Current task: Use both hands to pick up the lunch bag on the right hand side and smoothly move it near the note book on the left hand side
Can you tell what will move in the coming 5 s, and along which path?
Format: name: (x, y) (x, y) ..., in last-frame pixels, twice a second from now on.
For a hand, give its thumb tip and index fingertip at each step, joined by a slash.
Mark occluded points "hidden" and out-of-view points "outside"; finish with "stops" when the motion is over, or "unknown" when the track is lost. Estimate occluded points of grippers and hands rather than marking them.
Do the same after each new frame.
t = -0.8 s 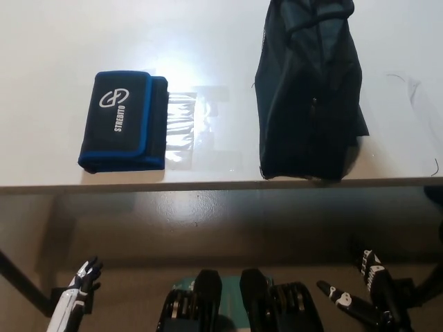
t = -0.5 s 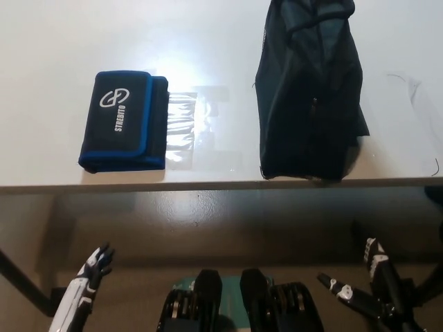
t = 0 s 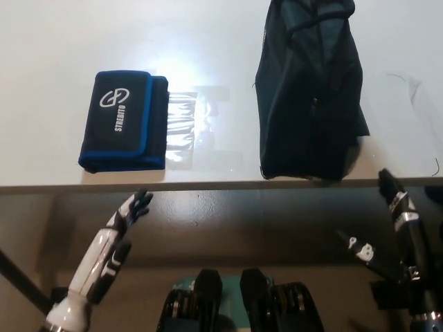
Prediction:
dark lunch bag: (310, 86) (310, 86) (310, 86) (310, 86) (310, 86) (310, 86) (310, 86) (289, 84) (242, 84) (211, 84) (200, 84)
left robot hand: (127, 242)/(144, 190) (145, 184)/(168, 131) (174, 115)/(202, 73) (216, 57)/(244, 36) (234, 45)/(254, 35) (233, 41)/(244, 42) (248, 48)/(253, 54) (247, 54)/(254, 59) (204, 56)/(213, 56) (146, 52)/(158, 49) (123, 49)/(137, 46)
right robot hand: (338, 232)/(384, 170) (367, 171)/(421, 110) (383, 124)/(442, 56) (375, 96)/(435, 28) (373, 70)/(422, 29) (378, 64)/(411, 46) (364, 75)/(380, 62) (333, 81)/(340, 64) (282, 78)/(293, 60) (249, 76)/(263, 56) (237, 72)/(251, 52)

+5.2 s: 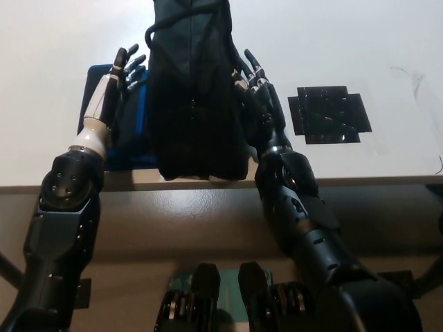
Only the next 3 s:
left robot hand: (123, 48)/(137, 46) (109, 62)/(123, 56) (77, 118)/(93, 101) (35, 207)/(56, 178) (51, 252)/(70, 224) (68, 252)/(83, 219) (75, 251)/(87, 215)
right robot hand: (233, 69)/(246, 50) (256, 74)/(291, 51) (335, 118)/(380, 81) (358, 193)/(411, 144) (333, 243)/(380, 192) (329, 237)/(375, 186) (327, 231)/(371, 180)

